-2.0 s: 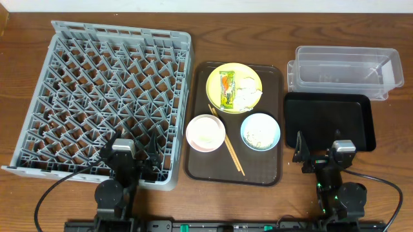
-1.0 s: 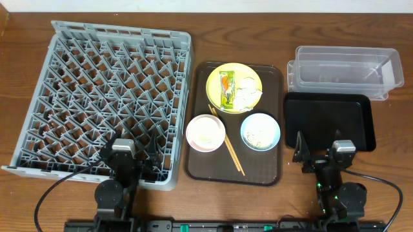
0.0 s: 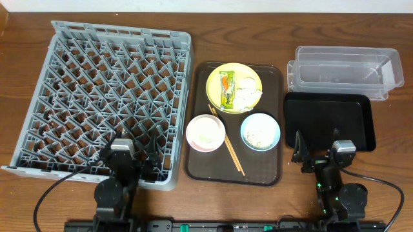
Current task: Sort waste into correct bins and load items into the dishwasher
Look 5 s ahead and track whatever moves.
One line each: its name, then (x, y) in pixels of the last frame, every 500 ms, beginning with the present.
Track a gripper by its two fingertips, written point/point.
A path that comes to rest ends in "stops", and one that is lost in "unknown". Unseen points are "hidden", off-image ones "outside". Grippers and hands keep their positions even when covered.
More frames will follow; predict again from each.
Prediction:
green and yellow snack wrapper: (227, 90) (227, 90) (227, 90) (227, 90) (227, 90) (259, 81) (291, 73) (321, 74) (328, 75) stops
left gripper: (117, 131)/(154, 134) (143, 143)/(148, 152) (146, 147)/(147, 162) stops
right gripper: (298, 131)/(336, 129) (299, 108)/(334, 108) (261, 76)/(271, 92) (223, 70)/(231, 82) (219, 97)/(234, 95) (253, 84)/(264, 85) (286, 72)/(295, 76) (315, 64)/(324, 74) (292, 76)/(301, 82) (256, 93)/(267, 92) (262, 86)/(268, 87)

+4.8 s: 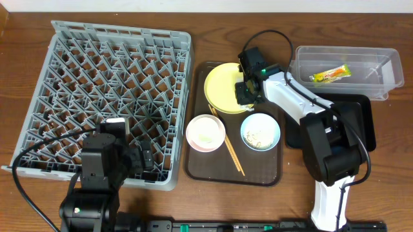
crumpled white napkin: (247, 95) hidden (330, 77) hidden (330, 77) stops
light blue bowl: (260, 132) (260, 132) (260, 132) (260, 132) (260, 132) (263, 127) (267, 119) (271, 111) (298, 115) (309, 120) (327, 116)
rice and food scraps: (260, 135) (260, 135) (260, 135) (260, 135) hidden hidden hidden hidden hidden (314, 132) (323, 134)
right gripper: (243, 98)/(248, 96) (290, 69)/(297, 74) (316, 61)/(332, 74) (295, 87)/(303, 100) (258, 123)/(265, 132) (247, 132)/(253, 139) (253, 124)/(259, 129) (259, 116)/(264, 119) (290, 110)/(294, 113) (309, 111)/(313, 114) (333, 107)/(335, 111)

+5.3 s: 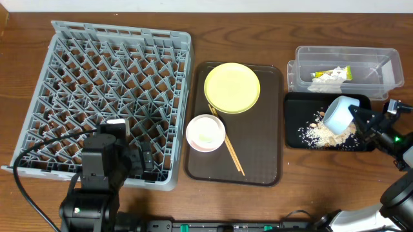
light blue bowl: (340, 115) (315, 106) (325, 107) (336, 108) (328, 100) (294, 79) (260, 58) (246, 68) (233, 81) (235, 86) (236, 86)
right gripper: (349, 107)/(351, 111) (322, 98)/(324, 102) (334, 98)/(336, 102) (345, 97)/(347, 101) (337, 91)/(339, 94) (299, 74)/(302, 77) (261, 57)/(264, 61) (236, 73)/(240, 77) (219, 89)/(224, 92) (217, 92)/(225, 96) (214, 105)/(223, 111)

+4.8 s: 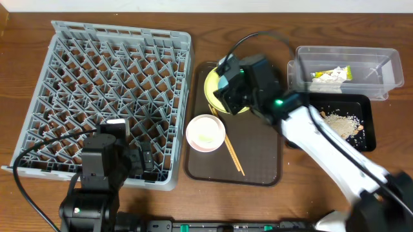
white cup: (206, 132) (206, 132) (233, 104) (240, 92) (234, 94) (228, 97) (224, 99) (230, 102) (229, 104) (209, 93) (165, 82)
left gripper: (146, 147)/(147, 162) (146, 147)/(147, 162) (154, 136)/(154, 151) (176, 113)/(173, 124) (202, 101)/(198, 107) (224, 102)/(220, 105) (228, 102)/(225, 106) (233, 106)/(229, 108) (233, 108)/(229, 110) (214, 97)/(211, 100) (171, 84)/(169, 89)
right gripper: (216, 92)/(225, 98) (212, 123)/(221, 131) (241, 99)/(246, 105) (248, 89)/(252, 94) (244, 90)/(247, 93) (241, 90)/(242, 93) (239, 91)/(240, 94) (238, 98)/(239, 101) (242, 93)/(244, 97) (253, 84)/(256, 89) (264, 89)/(269, 93)

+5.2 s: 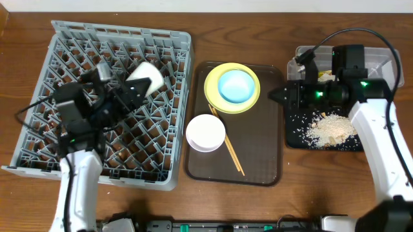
white cup: (145, 80) (123, 110) (111, 143) (111, 144) (112, 143) hidden hidden hidden (110, 140) stops
pale pink bowl: (205, 133) (205, 133) (205, 133) (205, 133) (205, 133) (205, 133) (205, 133) (205, 133) (205, 133) (188, 116) (159, 87)
left gripper: (150, 80)/(148, 87) (130, 108)/(125, 117) (120, 139)/(108, 151) (122, 139)/(102, 154) (124, 132)/(100, 151) (145, 119)/(137, 135) (175, 121)/(173, 134) (198, 128)/(194, 137) (221, 136)/(215, 140) (203, 117)/(199, 120) (168, 83)/(165, 86)
right gripper: (268, 94)/(274, 98) (294, 100)/(298, 110) (316, 105)/(316, 121) (317, 105)/(317, 121) (315, 105)/(315, 121) (310, 102)/(310, 118) stops

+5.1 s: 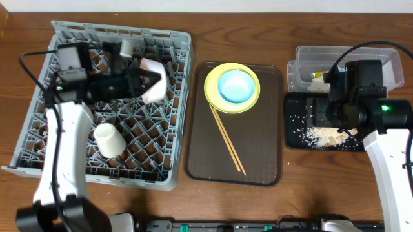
pale pink bowl: (154, 81) (136, 83) (132, 80) (129, 80) (126, 82) (123, 84) hidden hidden hidden (121, 95) (121, 95)
left gripper: (161, 76)/(158, 79) (137, 74)/(134, 78) (133, 72)/(131, 76) (130, 75)/(128, 79) (128, 81)/(125, 85) (126, 87)/(122, 90) (147, 88)/(142, 96) (174, 87)/(166, 101) (206, 89)/(197, 105) (245, 95)/(239, 105) (241, 97)/(236, 106)
right gripper: (308, 104)/(308, 121) (308, 104)/(308, 121) (308, 105)/(308, 122) (308, 106)/(308, 123) (308, 106)/(308, 123) (308, 107)/(308, 124) (312, 107)/(311, 123) (317, 106)/(315, 123) stops

